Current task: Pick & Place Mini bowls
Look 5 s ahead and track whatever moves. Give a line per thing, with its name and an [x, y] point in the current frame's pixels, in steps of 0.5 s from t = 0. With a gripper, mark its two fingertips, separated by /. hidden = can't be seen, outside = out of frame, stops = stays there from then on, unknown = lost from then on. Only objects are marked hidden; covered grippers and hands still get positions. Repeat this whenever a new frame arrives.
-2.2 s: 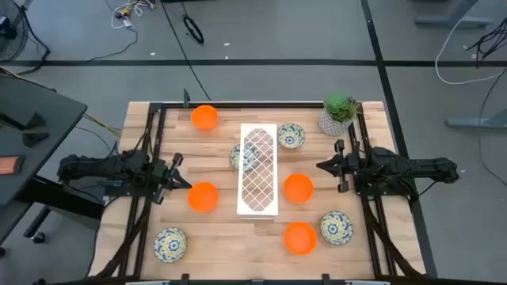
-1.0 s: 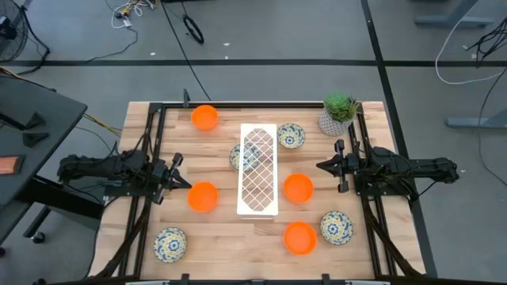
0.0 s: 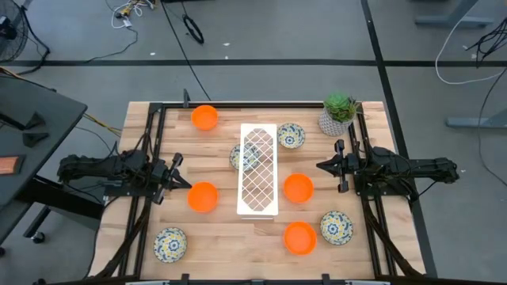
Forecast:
robot's right gripper: [317, 166]/[317, 165] [317, 166]/[317, 165] [317, 165]/[317, 164] [324, 158]/[324, 158] [348, 147]/[348, 146] [375, 130]/[375, 130] [399, 109]/[399, 109] [407, 90]/[407, 90] [401, 79]/[401, 79] [389, 75]/[389, 75] [384, 71]/[384, 71]

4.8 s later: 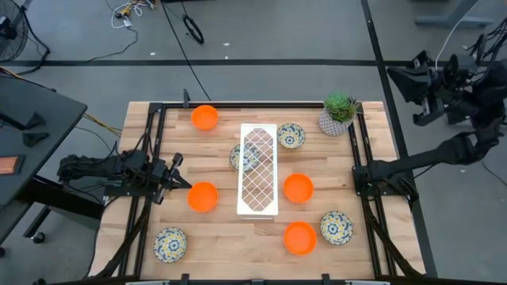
robot's right gripper: [388, 70]/[388, 70] [381, 72]/[381, 72] [381, 73]/[381, 73] [375, 80]/[375, 80] [348, 90]/[348, 90] [325, 100]/[325, 100] [316, 108]/[316, 108] [309, 117]/[309, 117] [305, 130]/[305, 130] [299, 136]/[299, 136] [298, 144]/[298, 143]

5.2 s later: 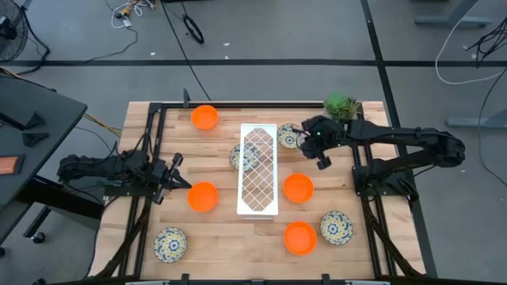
blue and yellow patterned bowl: [291, 135] [291, 135] [291, 135] [291, 135] [291, 135] [292, 135] [294, 135] [295, 135] [302, 129] [305, 121] [305, 115]
robot's right gripper: [300, 147]/[300, 146] [302, 149]/[301, 144] [301, 150]/[297, 141] [300, 147]/[296, 140] [299, 146]/[297, 141] [298, 145]/[297, 143] [299, 144]/[298, 144] [301, 144]/[301, 144] [306, 139]/[306, 139] [310, 132]/[310, 132] [313, 127]/[313, 127]

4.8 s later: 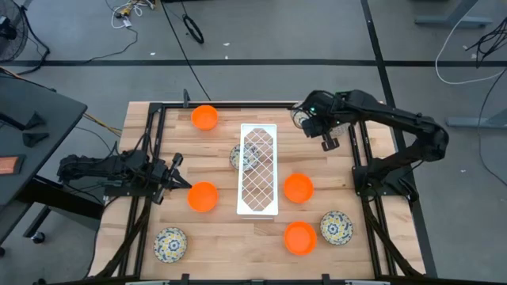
blue and yellow patterned bowl: [306, 116] [305, 115] [294, 124] [282, 132] [267, 137] [259, 137] stops
robot's right gripper: [311, 128]/[311, 128] [314, 126]/[314, 126] [305, 136]/[305, 136] [296, 143]/[296, 143] [281, 146]/[281, 146] [272, 145]/[272, 145] [271, 145]/[271, 145] [270, 144]/[270, 144] [270, 144]/[269, 143] [271, 145]/[268, 141] [276, 140]/[273, 136]

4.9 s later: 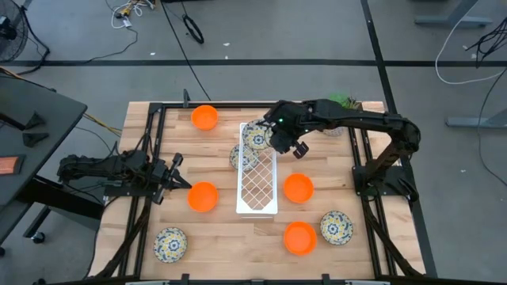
robot's right gripper: [274, 141]/[271, 137] [284, 143]/[282, 139] [296, 153]/[294, 149] [302, 160]/[301, 155] [313, 177]/[313, 171] [313, 184]/[316, 177] [311, 184]/[318, 178] [307, 186]/[314, 181] [306, 187]/[314, 183] [306, 184]/[314, 181] [306, 185]/[309, 183]

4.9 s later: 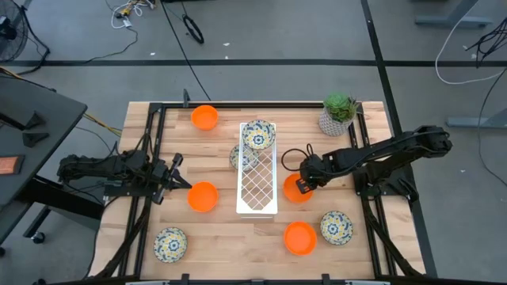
orange bowl: [298, 188] [298, 189] [299, 187] [300, 186] [302, 184] [293, 183] [284, 183] [273, 182] [262, 181] [257, 179] [258, 180]
robot's right gripper: [305, 185]/[310, 183] [307, 184]/[308, 184] [308, 183]/[308, 183] [312, 178]/[312, 178] [311, 174]/[311, 174] [304, 171]/[304, 170] [292, 171]/[292, 171] [281, 174]/[281, 174] [273, 171]/[273, 171] stops

